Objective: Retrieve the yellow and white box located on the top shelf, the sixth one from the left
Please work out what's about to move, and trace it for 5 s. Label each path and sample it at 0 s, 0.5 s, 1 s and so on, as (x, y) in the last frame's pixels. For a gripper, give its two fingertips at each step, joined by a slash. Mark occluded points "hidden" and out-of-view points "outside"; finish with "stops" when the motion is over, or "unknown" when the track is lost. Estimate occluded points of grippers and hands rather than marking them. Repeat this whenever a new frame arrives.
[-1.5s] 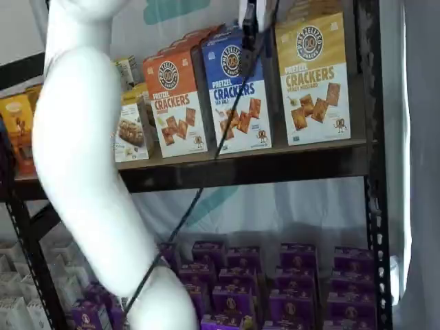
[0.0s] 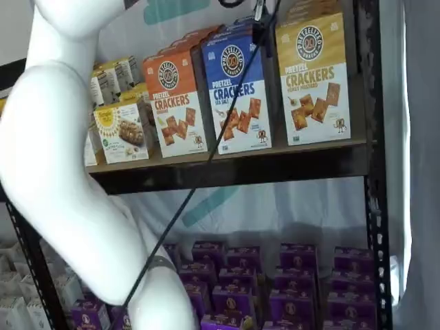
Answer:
robot gripper: (258, 45)/(267, 45) (277, 47)/(280, 41) (282, 51)/(286, 42) (286, 53)/(289, 42) (287, 52)/(290, 41) (289, 52)/(292, 41) (290, 54)/(292, 43) (289, 55)/(291, 44) (289, 53)/(291, 47) (289, 52)/(292, 47) (291, 49)/(294, 44)

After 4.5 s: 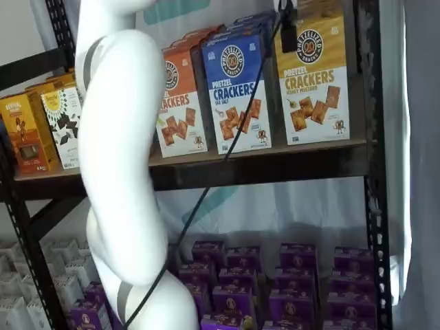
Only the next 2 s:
yellow and white pretzel crackers box: (314, 82) (315, 79) (311, 78) (299, 95) (271, 118)
robot gripper: (289, 52)/(292, 47) (291, 49)/(294, 44) (287, 47)/(290, 43) (272, 62)/(276, 57) (243, 85)/(250, 79)

